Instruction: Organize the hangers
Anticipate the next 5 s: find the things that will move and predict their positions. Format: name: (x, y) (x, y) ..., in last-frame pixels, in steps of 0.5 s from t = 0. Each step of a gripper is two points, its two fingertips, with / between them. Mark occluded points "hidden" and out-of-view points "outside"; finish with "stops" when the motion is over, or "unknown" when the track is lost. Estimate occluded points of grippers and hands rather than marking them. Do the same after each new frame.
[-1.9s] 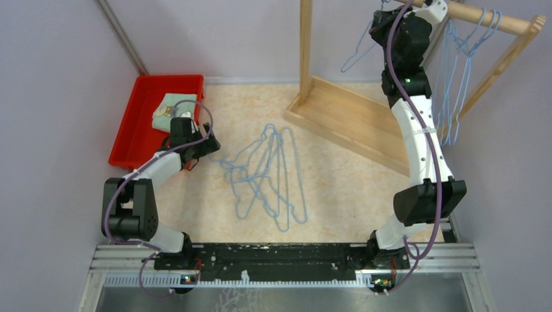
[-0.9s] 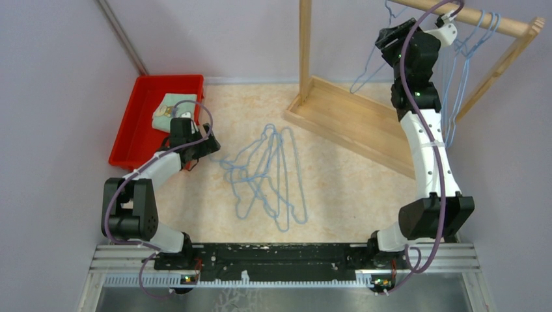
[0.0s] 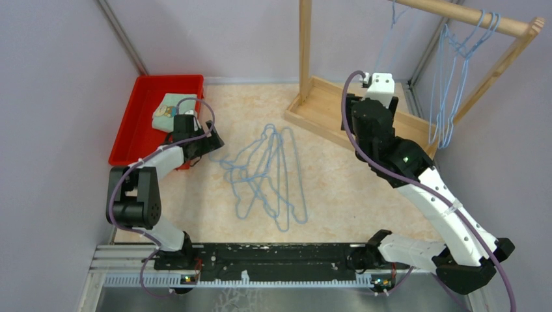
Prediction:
light blue wire hanger: (391, 43) (368, 49) (378, 47) (380, 49) (382, 50) (375, 52) stops
light blue wire hanger: (286, 176) (286, 176) (286, 176) (286, 176) (286, 176) (287, 175) (290, 162) (291, 160) (300, 171) stops
robot's right gripper: (353, 109)/(377, 111) (305, 122)/(324, 113) (276, 148)/(288, 137) (268, 180)/(275, 174) (268, 187)/(275, 182) (268, 183)/(269, 183) (282, 168)/(282, 167) (286, 141)/(286, 140) (288, 160)/(293, 157) (307, 169)/(319, 164) (317, 173)/(328, 171)

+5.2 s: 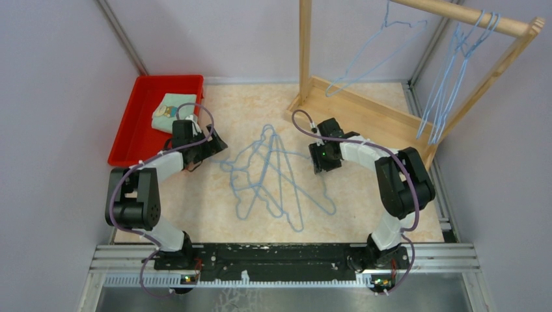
light blue wire hanger: (301, 172) (298, 171) (297, 166) (291, 156) (286, 148) (295, 127) (315, 100) (337, 92) (343, 64) (337, 36) (356, 38)
robot's left gripper: (207, 155)/(225, 146) (207, 154)/(225, 145) (221, 148)/(238, 139) (233, 151)/(251, 141) (234, 148)/(252, 138) (229, 139)/(247, 134) (222, 154)/(242, 149) stops
robot's right gripper: (316, 172)/(326, 170) (313, 170)/(314, 169) (311, 161)/(311, 161) (291, 146)/(291, 146) (277, 145)/(277, 145) (289, 135)/(289, 135) (307, 87)/(308, 87) (328, 88)/(328, 88) (341, 60)/(341, 60) (331, 25)/(332, 25) (353, 19)/(354, 19)

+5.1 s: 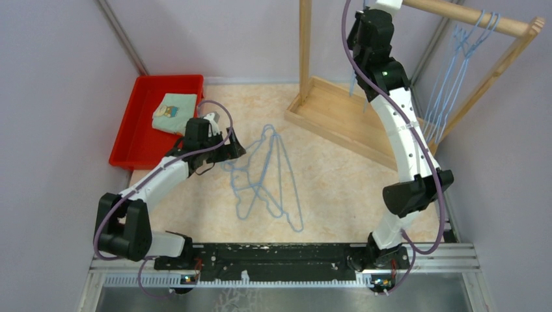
light blue wire hanger: (378, 52) (398, 53) (422, 62) (433, 68) (435, 69) (444, 69) (442, 69) (438, 71) (433, 73) stops
light blue wire hanger: (360, 39) (396, 49) (419, 58) (428, 66) (426, 67) (430, 65) (428, 67) (424, 69) (419, 70) stops
light blue wire hanger: (450, 80) (451, 80) (451, 80) (451, 77) (457, 79) (462, 80) (456, 80) (449, 79) stops
light blue wire hanger: (455, 84) (456, 84) (456, 83) (456, 81) (464, 83) (469, 84) (463, 84) (455, 82) stops
robot's left gripper: (225, 156)/(245, 151) (227, 156)/(247, 151) (229, 155)/(248, 150) (229, 154)/(248, 149) (231, 154)/(250, 149) (234, 153)/(253, 148) (234, 152)/(253, 147) (220, 153)/(239, 145) (208, 156)/(226, 146) (207, 155)/(225, 146) (205, 160)/(224, 150)
robot's right gripper: (359, 28)/(360, 28) (396, 40)/(397, 40) (430, 52)/(430, 53) (434, 56)/(437, 57) (413, 60)/(443, 75) (424, 68)/(460, 84) (341, 74)/(368, 65) (272, 149)/(287, 135) (263, 190)/(272, 179) (262, 194)/(270, 185) (261, 195)/(262, 193)

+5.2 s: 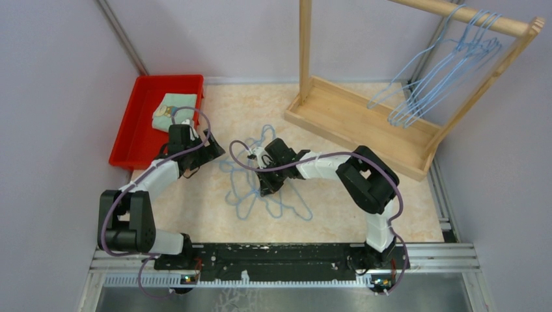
light blue wire hanger: (276, 184) (294, 151) (298, 150) (286, 164) (270, 179) (270, 173) (297, 153) (285, 124) (274, 121) (262, 135) (248, 140)
light blue wire hanger: (262, 172) (281, 158) (290, 150) (290, 151) (290, 152) (299, 149) stops
light blue wire hanger: (248, 172) (266, 158) (267, 161) (260, 174) (254, 184) stops
robot's left gripper: (205, 161)/(224, 151) (205, 161)/(224, 151) (205, 161)/(223, 151) (205, 164)/(224, 154) (211, 163)/(229, 153) (209, 156)/(227, 146) (205, 138)/(224, 129) (220, 140)/(238, 132) (238, 125)/(256, 118) (243, 117)/(260, 110) (248, 115)/(266, 108)
robot's right gripper: (262, 194)/(263, 194) (286, 163)/(286, 163) (294, 159)/(294, 159) (274, 180)/(274, 180) (261, 190)/(262, 190) (267, 178)/(267, 178) (285, 154)/(285, 154) (274, 111)/(274, 111) (262, 121)/(262, 122) (255, 136)/(255, 137) (250, 135)/(250, 135)

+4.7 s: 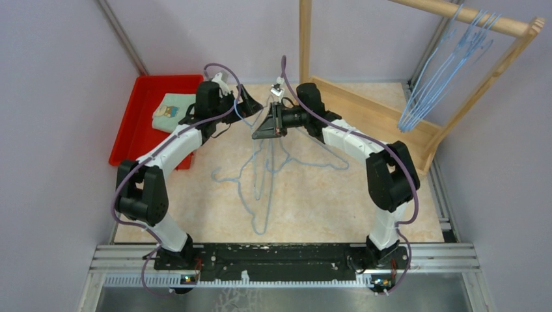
light blue wire hanger: (258, 140) (242, 140) (249, 142) (250, 140) (248, 138) (250, 134) (256, 142) (265, 140) (289, 112) (313, 83) (329, 80)
robot's left gripper: (245, 114)/(262, 106) (247, 118)/(264, 111) (247, 118)/(264, 111) (247, 111)/(265, 103) (253, 106)/(270, 99) (253, 102)/(271, 95) (245, 118)/(263, 111) (243, 115)/(262, 108) (239, 125)/(259, 119) (225, 135)/(244, 128) (223, 141)/(243, 134)
robot's right gripper: (252, 137)/(253, 137) (250, 136)/(250, 136) (248, 139)/(253, 141) (245, 140)/(250, 141) (240, 139)/(244, 139) (240, 135)/(240, 136) (250, 144)/(250, 144) (254, 138)/(254, 138) (255, 106)/(255, 106) (307, 80)/(308, 80) (322, 86)/(322, 86)

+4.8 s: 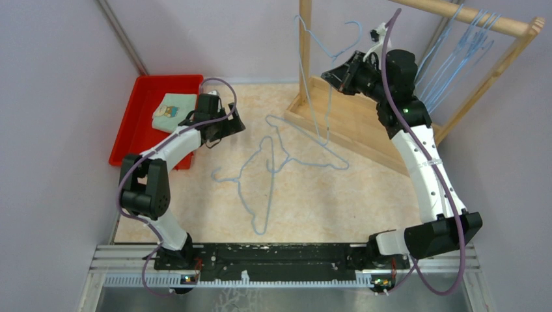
light blue wire hanger: (435, 73) (435, 73) (435, 73) (435, 73) (437, 72) (442, 71) (447, 73) (446, 75) (441, 76) (440, 74) (437, 70)
light blue wire hanger: (320, 76) (340, 84) (356, 80) (369, 61) (387, 54) (405, 58) (413, 61) (419, 60) (416, 62) stops
light blue wire hanger: (441, 76) (441, 76) (441, 76) (441, 76) (444, 76) (451, 76) (457, 76) (453, 78) (449, 78) stops
light blue wire hanger: (446, 78) (446, 78) (446, 78) (446, 78) (449, 78) (455, 79) (463, 80) (459, 81) (455, 81) (454, 81) (451, 80)
light blue wire hanger: (450, 81) (450, 81) (450, 81) (450, 81) (453, 81) (460, 82) (469, 84) (465, 84) (462, 84) (461, 84) (456, 83)
robot's left gripper: (224, 135)/(244, 127) (223, 141)/(243, 134) (225, 141)/(244, 134) (227, 140)/(246, 133) (226, 142)/(245, 134) (224, 142)/(243, 134) (224, 143)/(243, 135) (225, 140)/(244, 133) (227, 138)/(245, 130) (226, 147)/(244, 139) (225, 144)/(244, 136)
robot's right gripper: (322, 75)/(323, 75) (325, 92)/(326, 92) (356, 86)/(356, 86) (367, 62)/(367, 63) (389, 39)/(390, 39) (401, 51)/(404, 53) (391, 56)/(413, 70) (408, 76)/(438, 89) (343, 88)/(360, 85) (297, 130)/(309, 124) (289, 156)/(298, 149)

